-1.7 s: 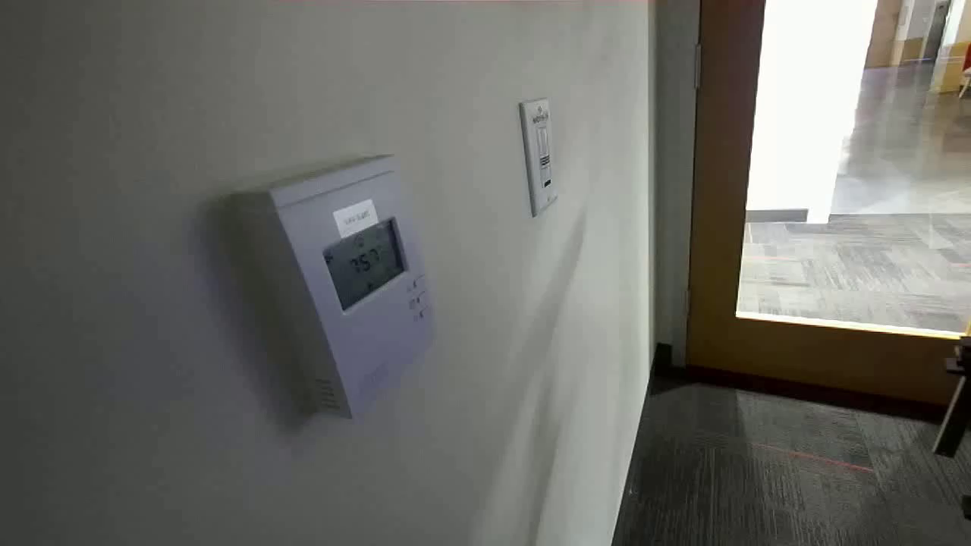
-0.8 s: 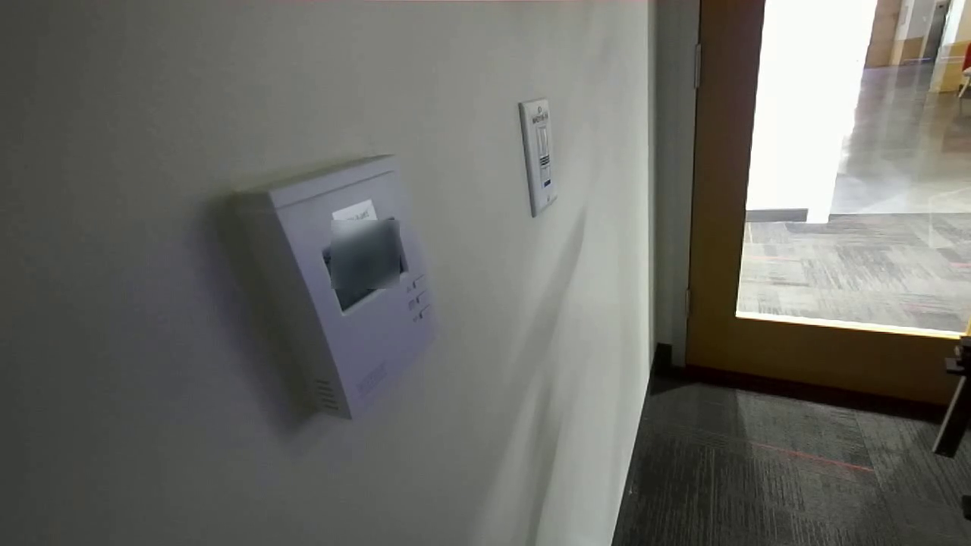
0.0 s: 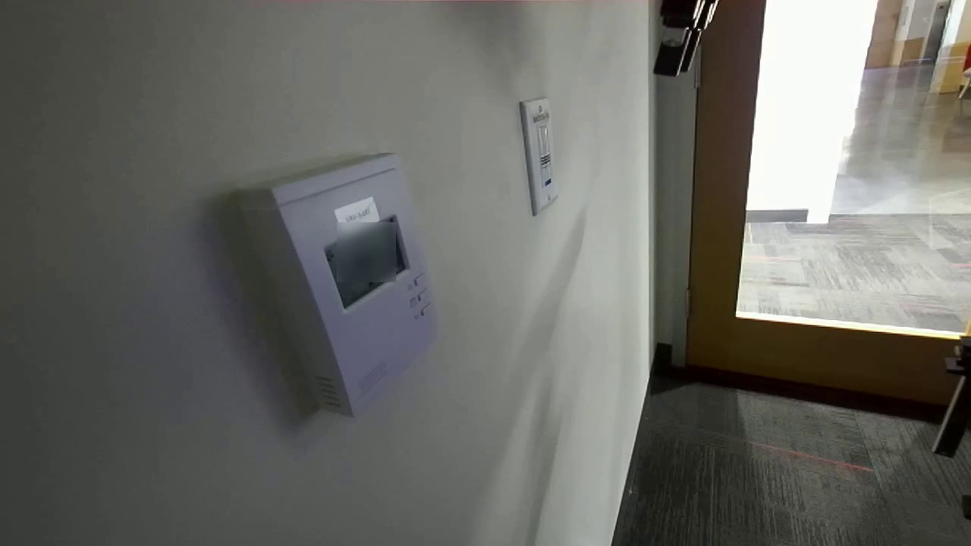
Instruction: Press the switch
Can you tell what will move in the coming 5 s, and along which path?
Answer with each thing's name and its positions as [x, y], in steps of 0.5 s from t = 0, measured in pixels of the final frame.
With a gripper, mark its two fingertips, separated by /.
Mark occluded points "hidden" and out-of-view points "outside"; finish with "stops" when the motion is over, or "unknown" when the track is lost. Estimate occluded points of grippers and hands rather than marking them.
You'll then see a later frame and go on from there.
gripper: [677, 77]/[663, 78] [639, 118]/[636, 119] [639, 119]/[638, 119] [626, 124]/[626, 124] [606, 131]/[606, 131] [592, 153]/[591, 153] [574, 191]/[573, 191] [570, 191]/[570, 191] [554, 180]/[554, 180] stops

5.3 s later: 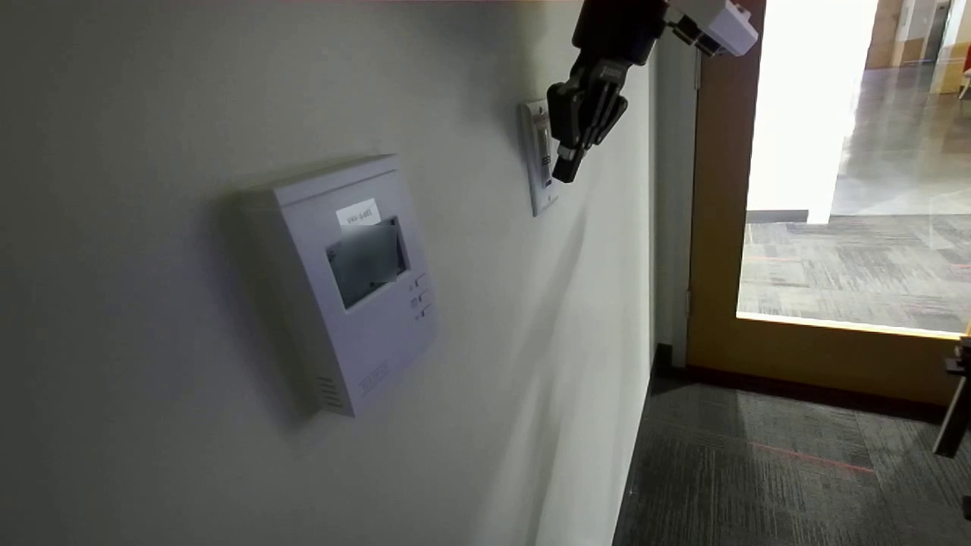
gripper: [560, 183]/[559, 183] [555, 182]/[554, 182] [549, 179]/[549, 179] [566, 188]/[566, 188] [565, 190]/[565, 190] [561, 187]/[561, 187] [553, 181]/[552, 181] [552, 181]/[552, 181] [572, 180]/[572, 180] [593, 160]/[592, 160] [600, 151]/[599, 151]

